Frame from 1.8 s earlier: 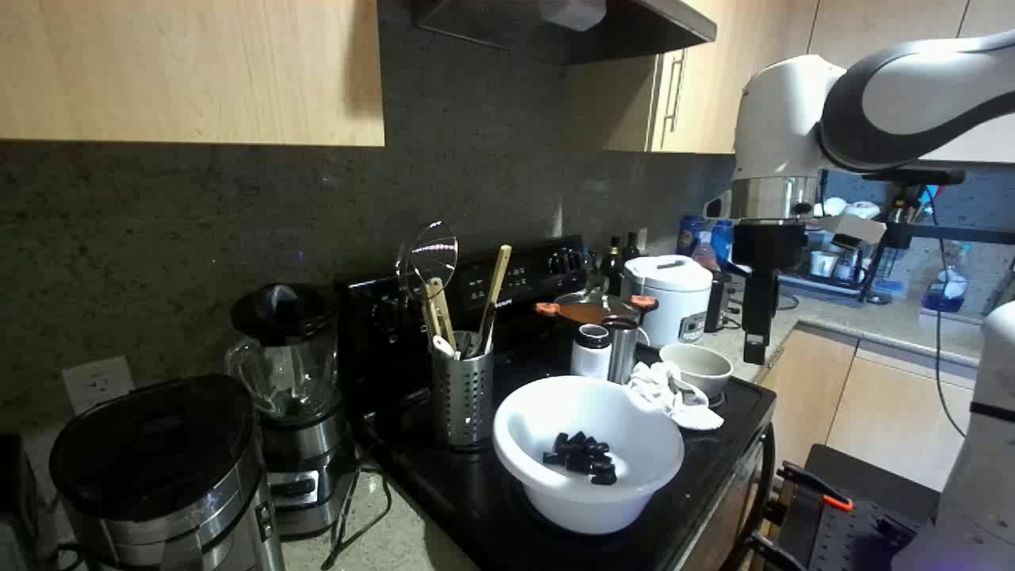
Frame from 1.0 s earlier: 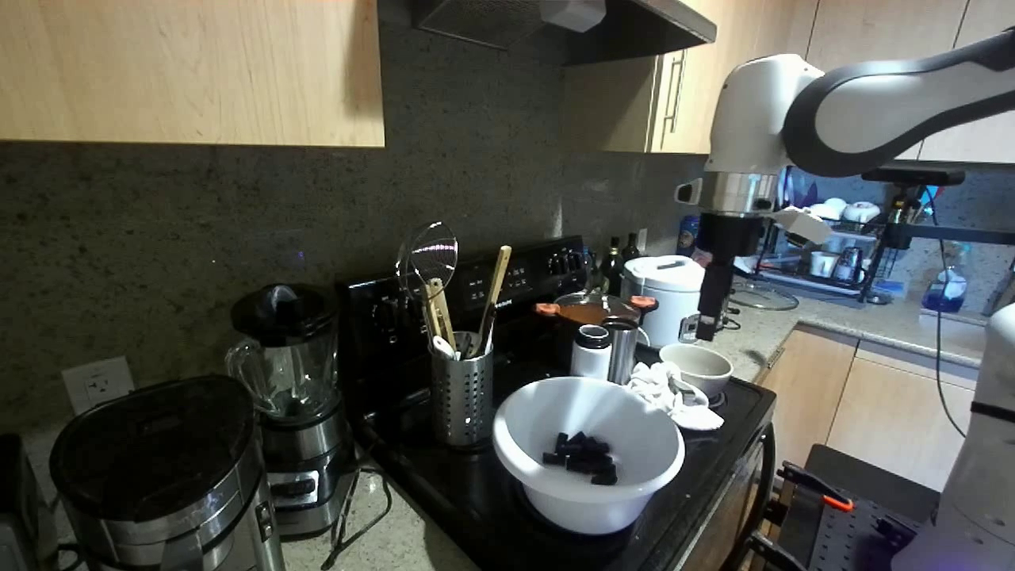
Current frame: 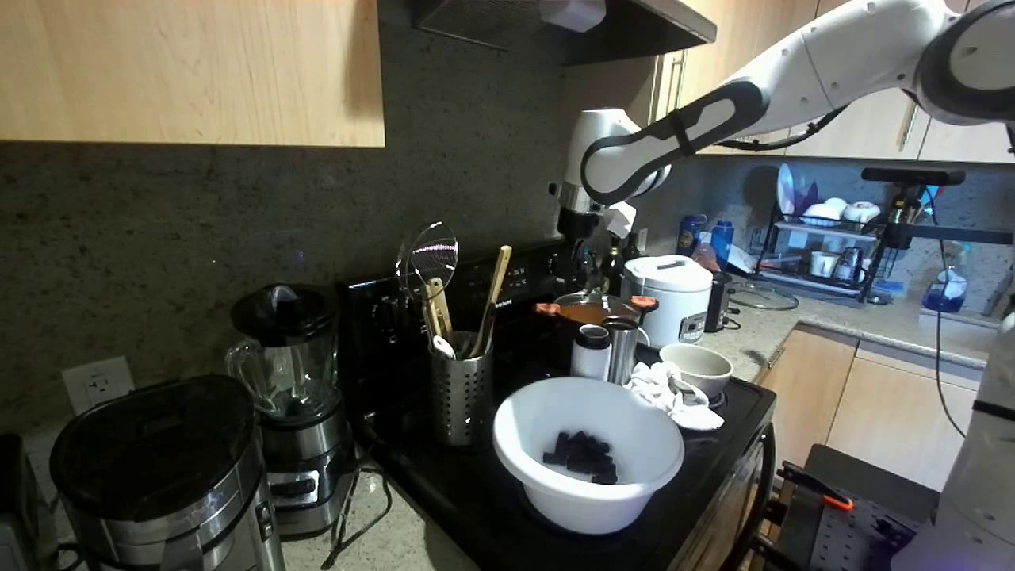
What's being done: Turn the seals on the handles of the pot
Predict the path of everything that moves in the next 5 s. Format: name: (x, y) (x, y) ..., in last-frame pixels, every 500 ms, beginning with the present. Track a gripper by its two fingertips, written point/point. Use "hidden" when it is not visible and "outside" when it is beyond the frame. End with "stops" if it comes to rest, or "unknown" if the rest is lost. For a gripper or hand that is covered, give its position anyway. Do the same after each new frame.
gripper: (569, 273)/(560, 290) (556, 278)/(548, 294) (556, 282)/(548, 298) (550, 289)/(541, 305) (548, 294)/(538, 312) (543, 291)/(532, 307) (549, 286)/(540, 302) (552, 295)/(545, 311) (548, 300)/(544, 308) stops

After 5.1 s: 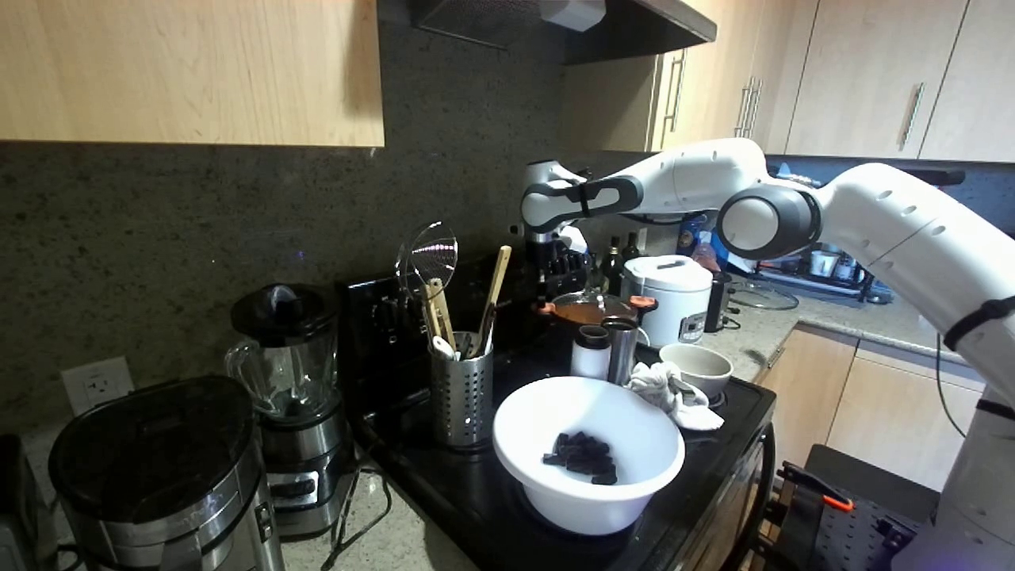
gripper: (542, 303)/(542, 306) (538, 303)/(540, 306) (536, 302)/(540, 305) (536, 302)/(541, 304) (535, 303)/(541, 305) (531, 305)/(537, 306) (523, 294)/(538, 299) (528, 280)/(549, 290) (550, 264)/(559, 277) (573, 257)/(574, 270) (584, 257)/(578, 271)

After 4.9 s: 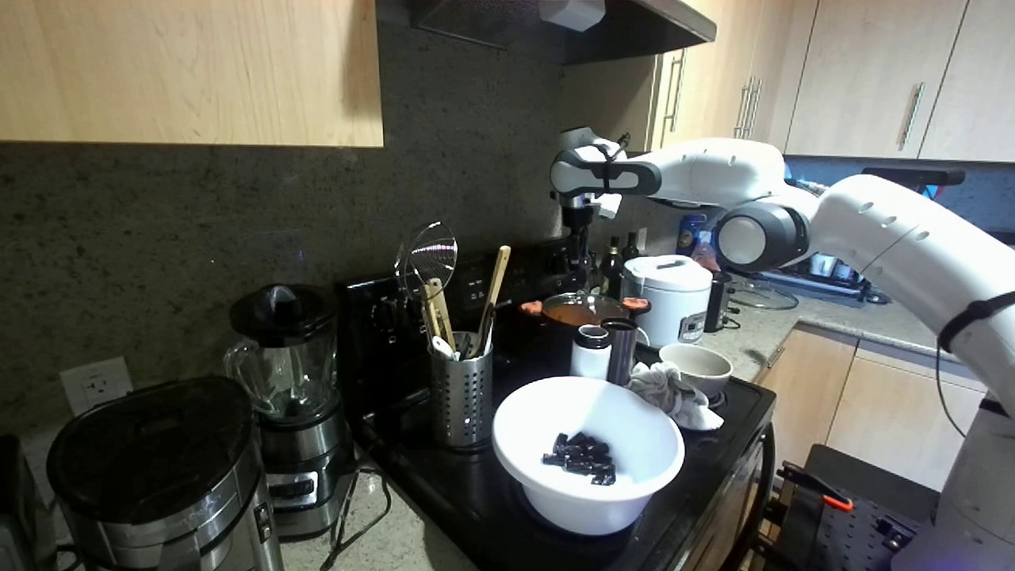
gripper: (582, 257)/(577, 270) (585, 256)/(579, 268) (583, 253)/(577, 265) (587, 251)/(583, 264) (602, 245)/(598, 257) (608, 252)/(604, 264) (622, 254)/(617, 267) (631, 257)/(626, 271) (643, 263)/(640, 276) (653, 275)/(650, 288) (653, 292)/(652, 305)

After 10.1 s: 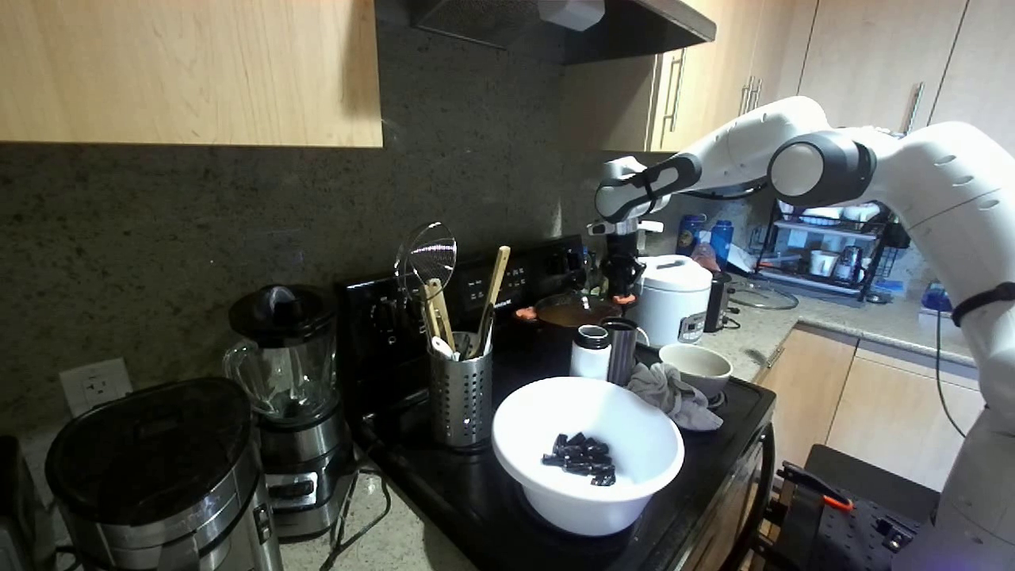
pot with orange handles: (577, 324) (577, 324) (576, 325) (575, 326) (566, 330) (557, 335) stops
gripper: (623, 294)/(628, 295) (622, 295)/(628, 296) (621, 296)/(628, 296) (622, 298)/(628, 297) (606, 300)/(612, 299) (608, 298)/(624, 298) (593, 280)/(626, 284) (591, 259)/(620, 267) (591, 248)/(609, 258) (597, 247)/(610, 259) (602, 252)/(615, 264)

